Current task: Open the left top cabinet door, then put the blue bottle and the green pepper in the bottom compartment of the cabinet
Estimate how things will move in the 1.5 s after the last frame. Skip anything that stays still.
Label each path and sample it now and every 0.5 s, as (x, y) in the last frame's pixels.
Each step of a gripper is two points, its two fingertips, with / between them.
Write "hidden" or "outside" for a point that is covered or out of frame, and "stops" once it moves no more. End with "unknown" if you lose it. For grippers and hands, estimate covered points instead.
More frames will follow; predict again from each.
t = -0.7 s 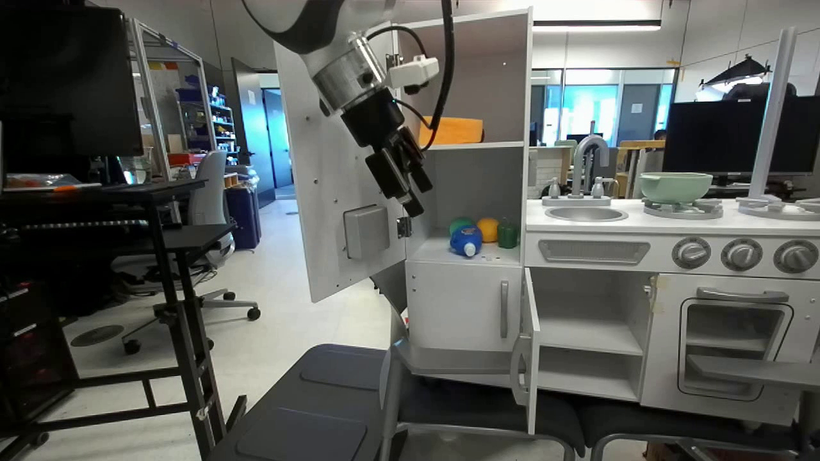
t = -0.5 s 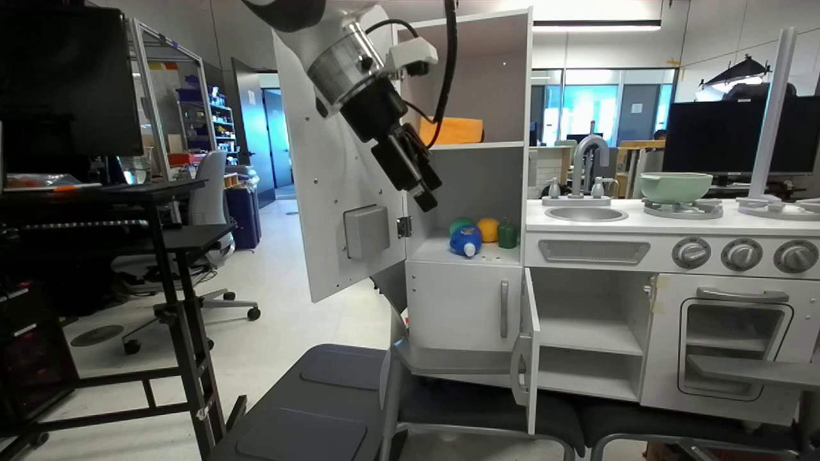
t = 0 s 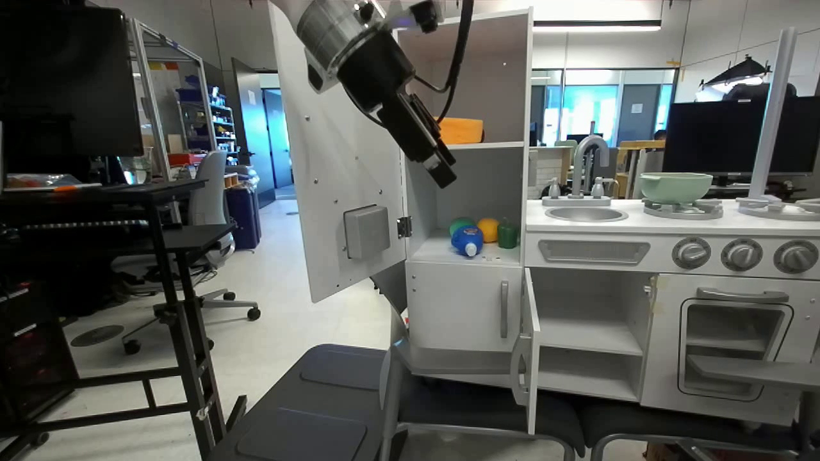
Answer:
gripper: (450, 165)/(450, 182) (469, 145)/(460, 165) (524, 115)/(502, 132) (649, 87)/(628, 101)

